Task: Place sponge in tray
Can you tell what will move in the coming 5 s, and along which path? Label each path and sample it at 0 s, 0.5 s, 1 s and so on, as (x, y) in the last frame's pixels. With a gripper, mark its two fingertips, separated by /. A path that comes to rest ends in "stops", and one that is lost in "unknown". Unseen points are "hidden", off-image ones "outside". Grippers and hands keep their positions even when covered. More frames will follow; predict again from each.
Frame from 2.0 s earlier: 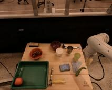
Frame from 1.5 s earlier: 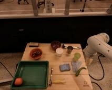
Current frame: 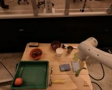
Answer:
robot's right gripper: (81, 68)/(78, 55) (78, 69)/(74, 57) (74, 71)/(70, 59) (73, 72)/(68, 61) (73, 73)/(68, 62) (73, 73)/(68, 63) (72, 74)/(68, 63) (72, 74)/(67, 63) (72, 73)/(67, 63) (72, 73)/(67, 64) (72, 72)/(68, 64)

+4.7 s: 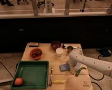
blue sponge: (65, 68) (65, 68) (65, 68) (65, 68) (65, 67) (66, 67) (66, 68) (66, 68) (66, 68) (67, 68) (67, 71)
robot's right gripper: (72, 73)/(68, 64) (72, 73)/(68, 64) (72, 72)/(68, 64) (71, 70)/(69, 65) (71, 67)/(71, 66) (72, 70)/(70, 66) (74, 73)/(69, 64) (73, 70)/(70, 66) (73, 71)/(71, 67) (74, 74)/(69, 64) (74, 71)/(70, 65)

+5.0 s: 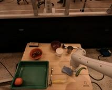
blue sponge: (67, 71) (67, 71) (67, 71) (67, 71) (67, 71) (67, 70) (66, 69) (66, 68) (66, 68) stops
robot's right gripper: (74, 71)/(70, 65) (75, 74)/(70, 64) (75, 75)/(69, 64) (74, 75)/(68, 65) (74, 76)/(68, 65) (72, 74)/(69, 67) (71, 71)/(70, 69) (72, 69)/(71, 68) (72, 68)/(71, 67) stops

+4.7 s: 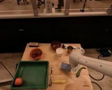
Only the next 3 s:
blue sponge: (66, 67) (66, 68) (67, 68) (67, 69) (68, 69) stops
robot's right gripper: (71, 67)/(71, 66) (71, 68)/(71, 67) (72, 70)/(71, 68) (73, 69)/(72, 68) (73, 69)/(72, 68) (73, 69)/(72, 68) (73, 68)/(73, 67)

